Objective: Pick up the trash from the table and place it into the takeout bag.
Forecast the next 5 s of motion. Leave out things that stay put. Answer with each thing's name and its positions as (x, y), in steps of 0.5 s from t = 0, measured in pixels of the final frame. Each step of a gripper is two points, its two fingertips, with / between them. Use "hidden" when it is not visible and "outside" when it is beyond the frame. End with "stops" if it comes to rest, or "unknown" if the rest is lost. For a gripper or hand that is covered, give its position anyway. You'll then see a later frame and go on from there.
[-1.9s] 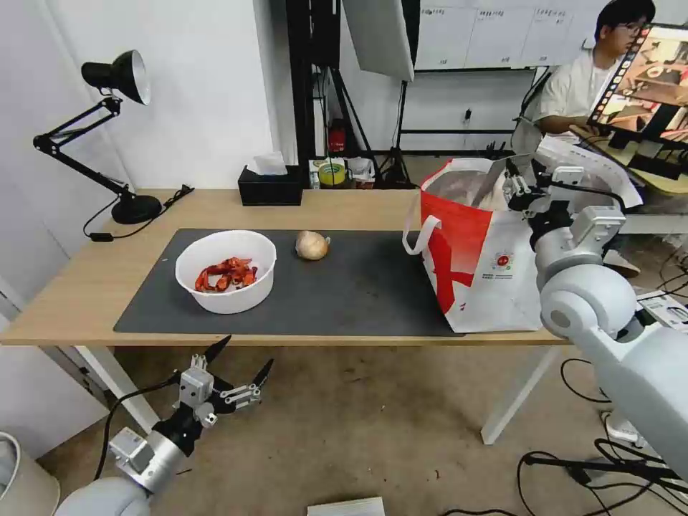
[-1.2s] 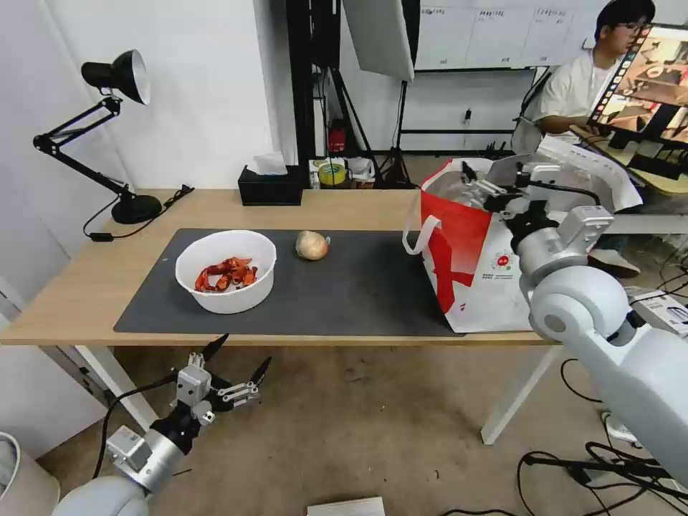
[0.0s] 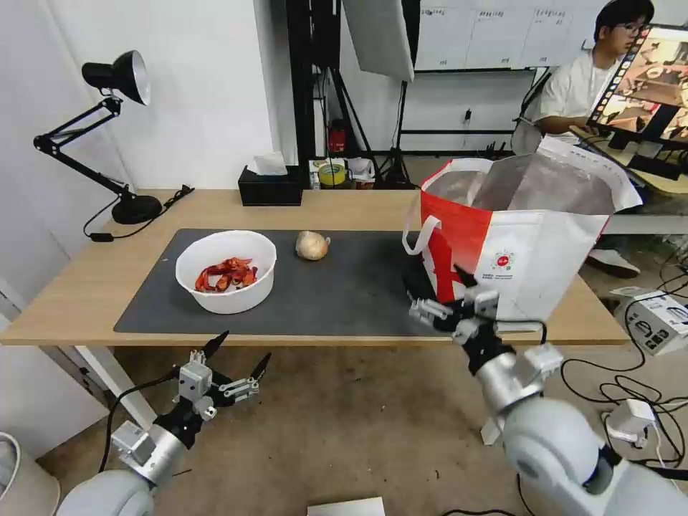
robot's left gripper: (227, 334)/(271, 356) (227, 334)/(270, 355) (226, 333)/(270, 354) (225, 335)/(268, 355) (223, 335)/(266, 356) (216, 337)/(261, 358) (209, 342)/(254, 362) (204, 345)/(250, 363) (198, 344)/(245, 361) stops
robot's right gripper: (453, 274)/(404, 285) (452, 308)/(404, 320) (446, 335)/(400, 346) (440, 342)/(395, 353) (429, 317)/(384, 327) (403, 264)/(359, 275) (371, 235)/(331, 243) (347, 234)/(310, 237) (331, 229)/(295, 235) (324, 229)/(290, 237) (321, 233)/(287, 241)

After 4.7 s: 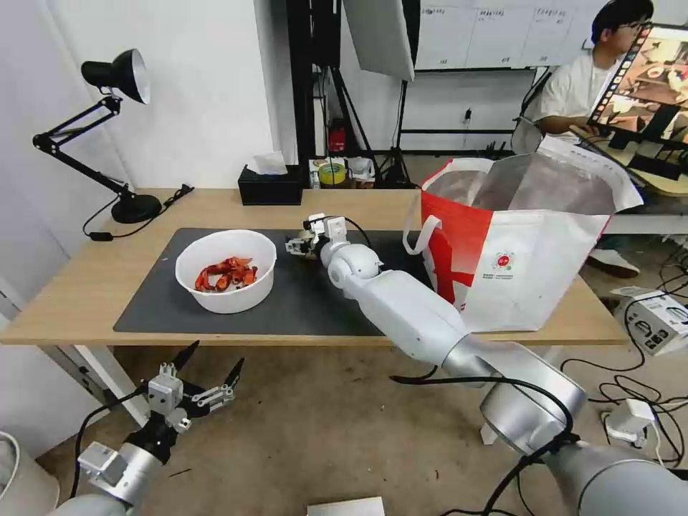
bun in clear plastic wrap: (312, 245) (311, 245) (309, 246) (310, 245) (320, 237) (360, 208) (415, 172) (472, 162) (506, 156) hidden hidden
robot's left gripper: (196, 344)/(243, 361) (196, 345)/(244, 362) (195, 346)/(243, 362) (196, 347)/(245, 364) (195, 345)/(244, 362) (199, 343)/(248, 361) (208, 343)/(256, 361) (214, 344)/(263, 362) stops
robot's right gripper: (322, 231)/(287, 239) (323, 238)/(289, 246) (324, 239)/(292, 247) (315, 248)/(300, 251) (320, 238)/(317, 238) (355, 210)/(352, 211) (439, 136)/(435, 137) (496, 134)/(492, 134) (511, 164)/(497, 165) (523, 171)/(479, 174) (528, 171)/(474, 175)

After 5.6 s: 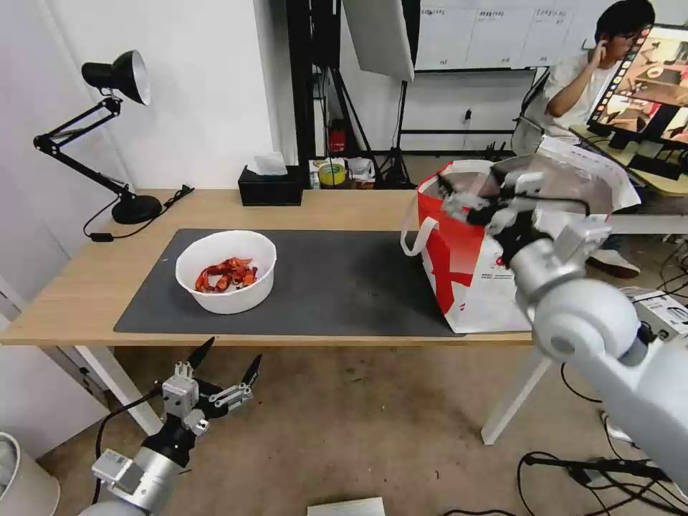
robot's left gripper: (212, 341)/(261, 357) (209, 338)/(259, 355) (213, 338)/(261, 356) (217, 339)/(264, 357) (218, 340)/(265, 357) (212, 336)/(260, 354) (180, 273)/(229, 285) (170, 252)/(217, 258) (167, 265)/(211, 267) (150, 276)/(193, 272) (160, 276)/(201, 268)
robot's right gripper: (495, 168)/(442, 174) (458, 220)/(408, 232) (453, 286)/(405, 297) (469, 326)/(419, 333) (473, 342)/(423, 346) stops

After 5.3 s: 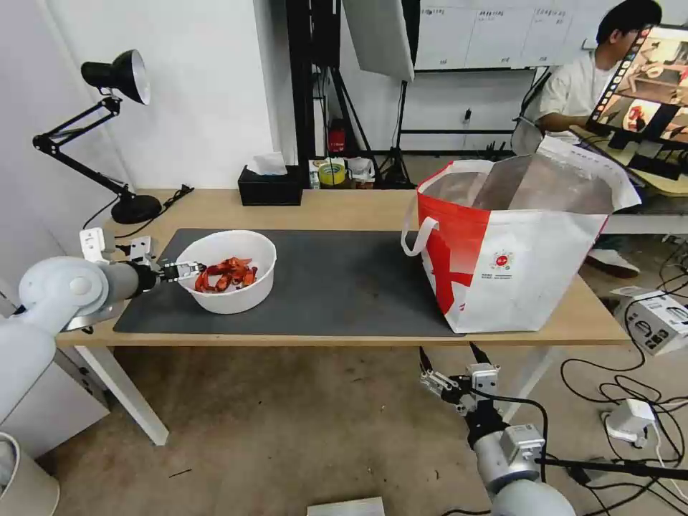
white bowl of crayfish shells: (226, 271) (226, 271) (232, 274) (239, 270) (245, 264) (278, 234) (312, 203) (364, 162) (400, 148) (435, 135) (459, 132)
robot's left gripper: (165, 274)/(206, 266) (174, 277)/(211, 269) (192, 279)/(208, 275) (198, 277)/(198, 277) (208, 251)/(208, 251) (235, 207)/(235, 207) (271, 185)/(271, 185) (319, 150)/(319, 150) (353, 123)/(353, 123) (388, 113)/(388, 113) (411, 113)/(411, 112)

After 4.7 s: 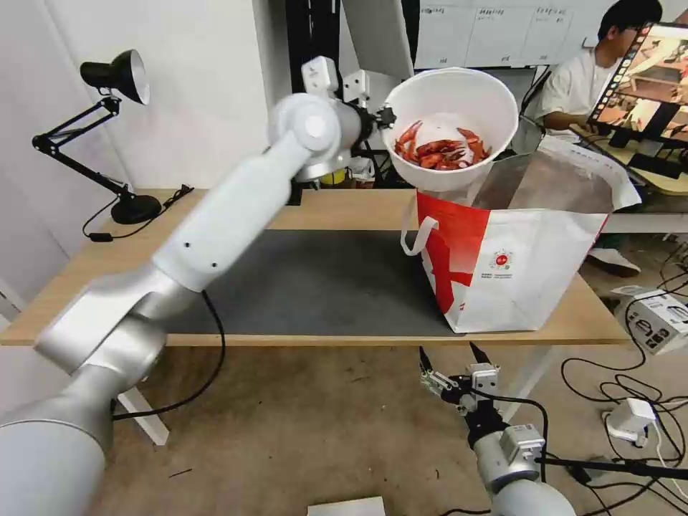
white bowl of crayfish shells: (449, 129) (465, 134) (482, 140) (486, 149) (488, 158) (490, 168) (482, 195) hidden hidden hidden hidden
robot's left gripper: (399, 116)/(399, 116) (416, 114)/(416, 114) (427, 130)/(427, 130) (440, 129)/(440, 129) (439, 132)/(439, 132) (438, 144)/(438, 144) (435, 169)/(435, 169) (429, 179)/(436, 181) (405, 169)/(436, 175) (326, 174)/(367, 178) (246, 206)/(285, 210)

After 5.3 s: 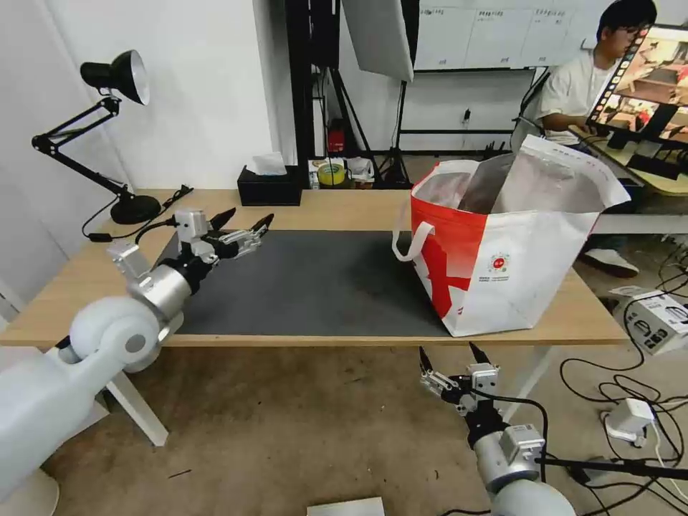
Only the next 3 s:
robot's left gripper: (233, 211)/(272, 216) (170, 259)/(213, 263) (134, 318)/(184, 318) (139, 354)/(188, 350) (149, 353)/(197, 349) stops

